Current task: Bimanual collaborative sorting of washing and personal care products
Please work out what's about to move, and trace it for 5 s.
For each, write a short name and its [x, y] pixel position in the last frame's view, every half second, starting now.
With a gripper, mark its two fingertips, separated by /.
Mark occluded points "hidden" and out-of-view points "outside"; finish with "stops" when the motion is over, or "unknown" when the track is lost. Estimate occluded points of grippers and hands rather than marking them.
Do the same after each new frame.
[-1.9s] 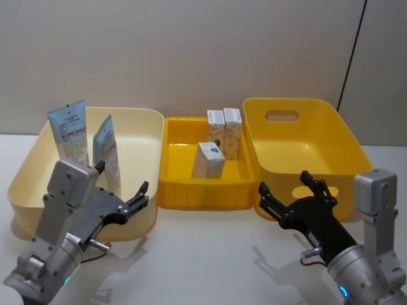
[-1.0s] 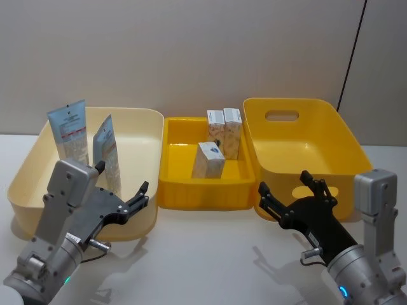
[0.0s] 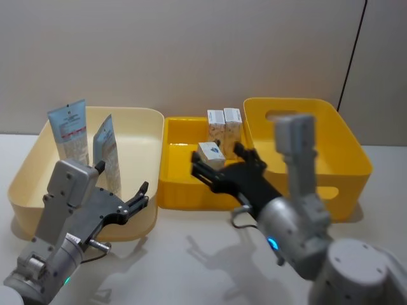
robot's right gripper: [196, 157]/[237, 146] [177, 138]/[218, 129] [211, 133]/[251, 130] [206, 140]/[245, 142] [194, 144]/[232, 146] [188, 141]/[226, 137] [191, 146]/[230, 140] [197, 157]/[235, 153] [188, 156]/[225, 154] [187, 155]/[220, 154] [194, 155]/[211, 154]

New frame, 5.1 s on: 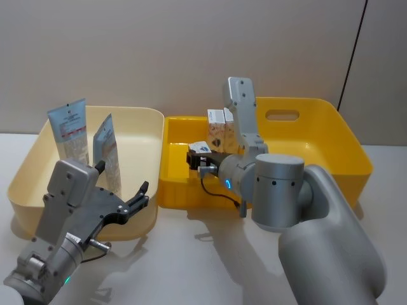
small white and peach carton: [200, 165] [208, 136] [216, 108] [241, 78] [289, 47] [308, 62] [300, 104] [291, 159] [285, 155] [288, 156] [289, 156]
robot's left gripper: [103, 159]/[145, 180] [103, 159]/[145, 180] [103, 159]/[145, 180] [103, 159]/[145, 180] [103, 159]/[145, 180] [103, 159]/[145, 180] [103, 159]/[145, 180] [103, 159]/[145, 180] [89, 136]/[132, 159] [73, 117]/[117, 139] [72, 122]/[114, 141]
robot's right gripper: [194, 155]/[211, 154] [193, 142]/[210, 141] [200, 103]/[218, 102] [229, 59]/[248, 58] [284, 26]/[305, 24] [302, 46]/[322, 44] [292, 85]/[313, 83] [272, 124]/[308, 120] [266, 137]/[304, 133] [265, 141]/[302, 137] [265, 143]/[302, 138]

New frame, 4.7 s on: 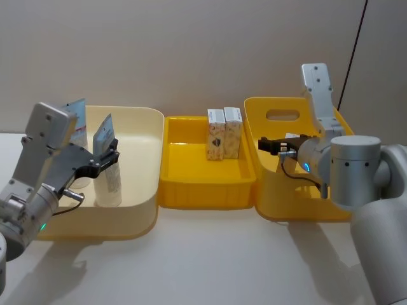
light blue and white tube: [107, 162] [107, 162] [107, 162] [107, 162] [105, 162] [104, 161] [104, 161] [104, 161] [104, 158] [109, 142] [120, 114]
robot's left gripper: [71, 118]/[114, 138] [74, 125]/[115, 142] [77, 132]/[115, 147] [87, 135]/[119, 148] [97, 139]/[113, 146] [100, 141]/[109, 145] [100, 141]/[109, 145] [100, 141]/[109, 145] [100, 141]/[109, 145] [104, 121]/[113, 125] [118, 93]/[127, 98]

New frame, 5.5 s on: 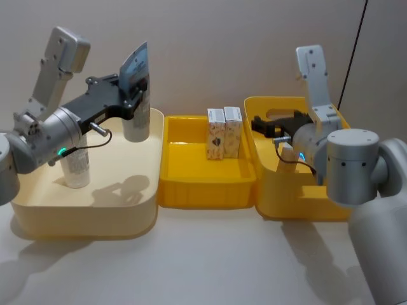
light blue and white tube: [135, 94] [141, 87] [148, 83] [160, 73] [164, 70] [165, 71] [163, 74] [163, 78] stops
robot's left gripper: [135, 71]/[144, 77] [140, 65]/[149, 71] [149, 60]/[157, 66] [160, 51]/[168, 57] [165, 48]/[173, 54] [166, 50]/[174, 56] [165, 53]/[172, 59] [165, 57]/[172, 63] stops
robot's right gripper: [258, 121]/[296, 114] [249, 90]/[289, 80] [228, 94]/[266, 78] [196, 132]/[228, 108] [171, 165]/[197, 135] [165, 159]/[189, 127] [174, 156]/[199, 125] [181, 142]/[209, 112] [182, 128]/[212, 102] [165, 127]/[195, 102] [160, 122]/[190, 97]

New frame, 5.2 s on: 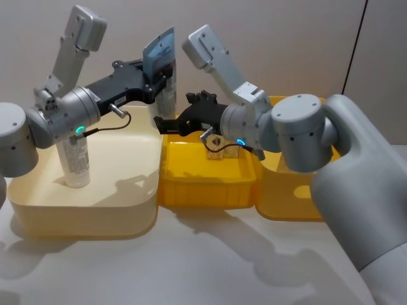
light blue and white tube: [161, 79] [160, 80] [157, 80] [154, 80] [152, 80] [151, 80] [151, 80] [151, 80] [154, 80] [164, 78] [175, 76]
robot's left gripper: [162, 57]/[169, 63] [161, 60]/[169, 66] [158, 60]/[166, 66] [155, 60]/[162, 66] [153, 59]/[160, 65] [152, 59]/[160, 65] [152, 59]/[160, 65] [152, 59]/[160, 65] [152, 59]/[160, 65] [147, 54]/[167, 68] [141, 51]/[172, 73]
robot's right gripper: [159, 121]/[189, 97] [148, 122]/[178, 98] [139, 121]/[169, 98] [133, 120]/[163, 98] [135, 117]/[155, 101] [135, 116]/[154, 101] [134, 116]/[154, 101] [134, 116]/[154, 101] [134, 116]/[154, 101] [134, 116]/[154, 101] [145, 113]/[165, 98]

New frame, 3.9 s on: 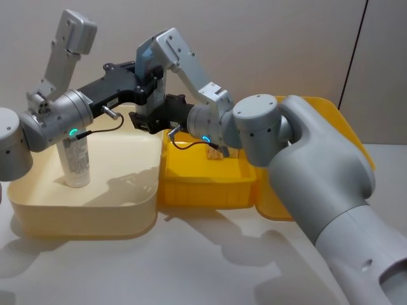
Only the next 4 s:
small white and peach carton: hidden hidden hidden [289, 156] [289, 156] [289, 156] [289, 156] [293, 158] [305, 163]
light blue and white tube: [151, 80] [162, 78] [173, 76] [190, 73] [229, 61] [261, 55] [282, 56] [294, 71] [292, 105]
robot's left gripper: [152, 59]/[160, 65] [149, 55]/[165, 67] [142, 51]/[172, 73] stops
robot's right gripper: [134, 116]/[154, 101] [134, 116]/[154, 101] [141, 114]/[160, 99] [174, 112]/[194, 97] [212, 97]/[234, 84] [253, 78]/[276, 67] [284, 83]/[307, 71] [290, 88]/[321, 72] [291, 91]/[327, 73]

